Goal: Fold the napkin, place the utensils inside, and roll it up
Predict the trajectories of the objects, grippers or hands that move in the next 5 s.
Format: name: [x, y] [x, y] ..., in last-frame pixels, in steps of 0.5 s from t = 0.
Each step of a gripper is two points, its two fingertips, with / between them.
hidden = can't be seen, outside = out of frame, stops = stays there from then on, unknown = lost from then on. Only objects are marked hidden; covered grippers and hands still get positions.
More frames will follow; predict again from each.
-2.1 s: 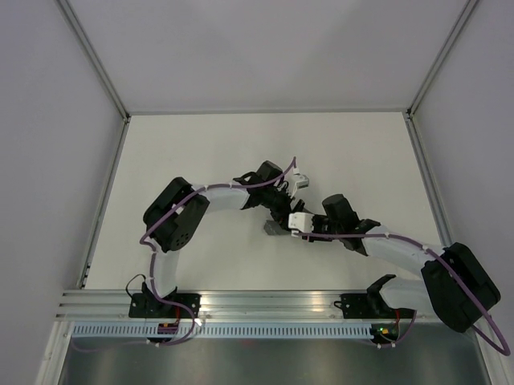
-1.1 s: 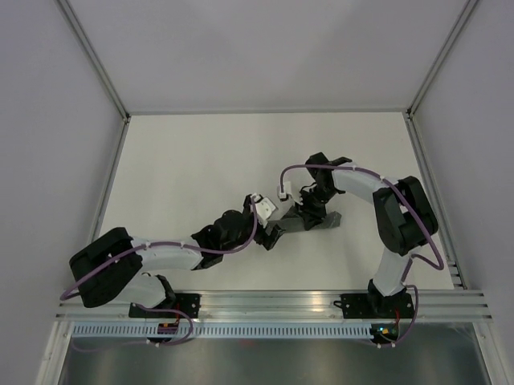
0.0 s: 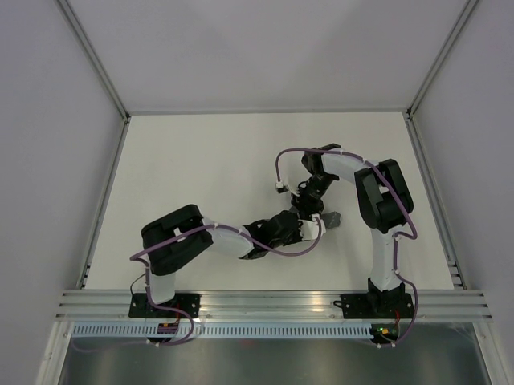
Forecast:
robot's left gripper: [295, 219]/[299, 229] [298, 224]/[300, 229] [298, 223]/[301, 228] [299, 223]/[301, 226] [299, 230]/[301, 232] [297, 229]/[301, 234] [281, 207]/[288, 214] [259, 200]/[269, 208] [270, 219]/[280, 233] [293, 222]/[299, 238] [298, 224]/[301, 239]
robot's right gripper: [305, 228]/[305, 224] [305, 227]/[306, 217] [326, 192]/[331, 180] [317, 235]/[322, 214] [308, 237]/[310, 216] [308, 234]/[309, 224] [308, 238]/[307, 230] [308, 236]/[307, 229] stops

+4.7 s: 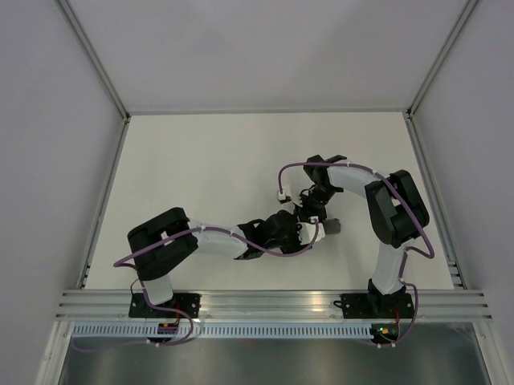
rolled grey napkin: [301, 229] [303, 228] [305, 225] [310, 220] [318, 211] [324, 205] stops
robot's left gripper: [297, 224]/[302, 241] [298, 224]/[301, 235] [301, 223]/[303, 230] [305, 219]/[309, 225] [320, 210]/[325, 215] [323, 202]/[330, 206] [321, 200]/[331, 206] [320, 200]/[331, 206] [314, 200]/[328, 208] [320, 196]/[335, 205] [299, 179]/[317, 188]
robot's right gripper: [307, 234]/[307, 228] [307, 233]/[307, 228] [306, 223]/[307, 212] [318, 184]/[325, 174] [336, 175]/[346, 169] [345, 179]/[355, 174] [343, 186]/[354, 184] [337, 188]/[349, 188] [336, 187]/[348, 187] [337, 185]/[349, 185] [345, 171]/[358, 170]

